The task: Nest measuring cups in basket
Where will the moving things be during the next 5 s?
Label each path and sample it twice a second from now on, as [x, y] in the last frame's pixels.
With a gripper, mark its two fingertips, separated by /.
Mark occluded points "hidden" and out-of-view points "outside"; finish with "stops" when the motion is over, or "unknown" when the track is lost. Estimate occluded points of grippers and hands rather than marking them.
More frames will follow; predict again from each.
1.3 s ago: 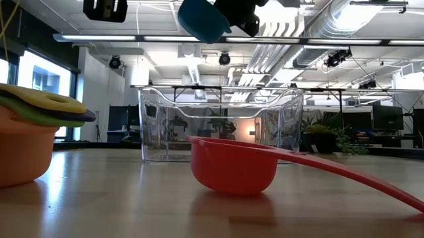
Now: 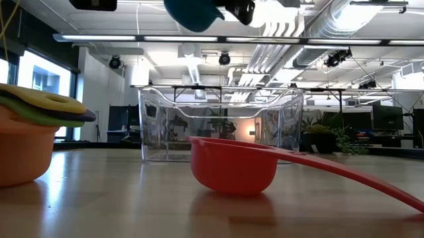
green measuring cup: [33, 115] [33, 115] [33, 115] [33, 115] [33, 115] [33, 115] [31, 117] [27, 122] [23, 126] [23, 120] [25, 108]
purple measuring cup: [48, 110] [48, 110] [48, 110] [48, 110] [48, 110] [48, 110] [44, 112] [35, 116] [27, 119] [24, 114] [25, 103]
yellow measuring cup: [42, 99] [42, 99] [42, 99] [42, 99] [42, 99] [42, 99] [39, 100] [31, 102] [23, 104] [21, 102] [23, 98]
robot's right gripper: outside/[198, 6] outside outside outside outside [98, 5]/[118, 33] [93, 78]/[118, 99] [95, 118]/[121, 135] [69, 106]/[100, 129] [2, 64]/[50, 91] [33, 73]/[74, 94]

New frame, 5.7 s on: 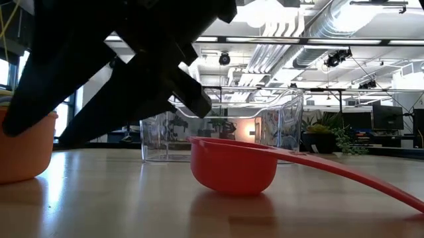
teal measuring cup: hidden hidden hidden hidden hidden hidden [74, 1] [48, 3] [26, 13] hidden hidden
robot's right gripper: [11, 130]/[60, 144] outside/[19, 126] [31, 67]/[72, 89] outside outside outside outside outside stops

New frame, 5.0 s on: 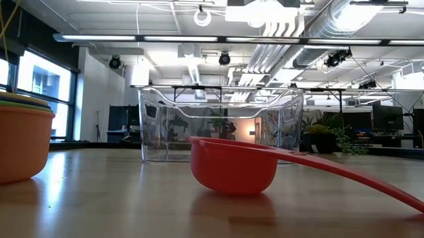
teal measuring cup: hidden [62, 3] [35, 26] [26, 57] [24, 65] [22, 77] [21, 87] [23, 86] [23, 85] [24, 86] [24, 89]

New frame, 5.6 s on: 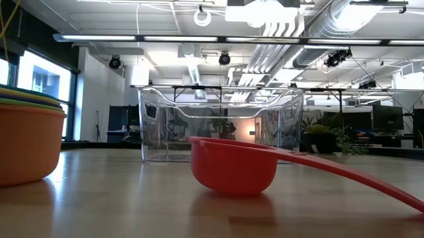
robot's right gripper: outside outside outside outside outside outside outside/[283, 14] [292, 16]/[296, 36] outside/[244, 17] [237, 14]/[244, 40] [243, 86]/[251, 103]

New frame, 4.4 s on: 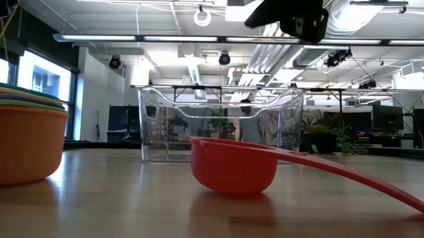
teal measuring cup: [26, 91] [26, 91] [26, 91] [26, 91] [26, 91] [26, 91] [26, 91] [26, 91] [26, 91] [27, 91] [53, 98]
red measuring cup: [265, 168] [265, 168] [274, 166] [282, 164] [289, 161] [272, 117] [233, 23] [217, 10] [206, 3] [203, 7] [202, 9]
orange measuring cup: [31, 143] [31, 143] [31, 143] [31, 143] [31, 143] [31, 143] [31, 143] [31, 143] [31, 143] [33, 145] [44, 144]
green measuring cup: [30, 105] [30, 105] [30, 105] [30, 105] [30, 105] [30, 105] [30, 105] [30, 105] [30, 105] [30, 110] [54, 114]
purple measuring cup: [29, 100] [29, 100] [29, 100] [29, 100] [29, 100] [29, 100] [29, 100] [29, 100] [29, 100] [28, 104] [53, 109]
yellow measuring cup: [28, 95] [28, 95] [28, 95] [28, 95] [28, 95] [28, 95] [28, 95] [28, 95] [28, 95] [27, 97] [53, 104]
robot's right gripper: outside/[246, 27] [241, 69]/[249, 88] [250, 131]/[258, 141] [251, 167]/[260, 173] [257, 171]/[258, 171] [234, 146]/[235, 146] [196, 48]/[196, 49] [186, 18]/[186, 19] [181, 11]/[182, 11] [183, 20]/[183, 20] [185, 22]/[185, 23]

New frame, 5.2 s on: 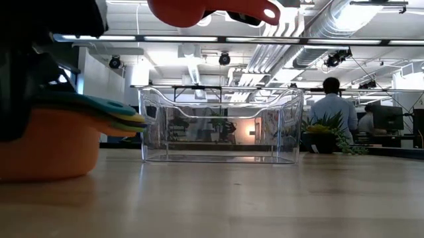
teal measuring cup: [70, 102] [79, 102] stops
red measuring cup: [203, 9] [194, 6] hidden hidden hidden hidden [94, 7] [76, 52] [72, 73] [76, 80] [83, 91]
yellow measuring cup: [72, 107] [79, 106] stops
robot's right gripper: [185, 22]/[185, 23] [184, 24]/[185, 25] outside outside outside outside [93, 19]/[93, 19] [88, 72]/[89, 73] [87, 98]/[87, 99] [85, 97]/[92, 102] [81, 95]/[91, 102]

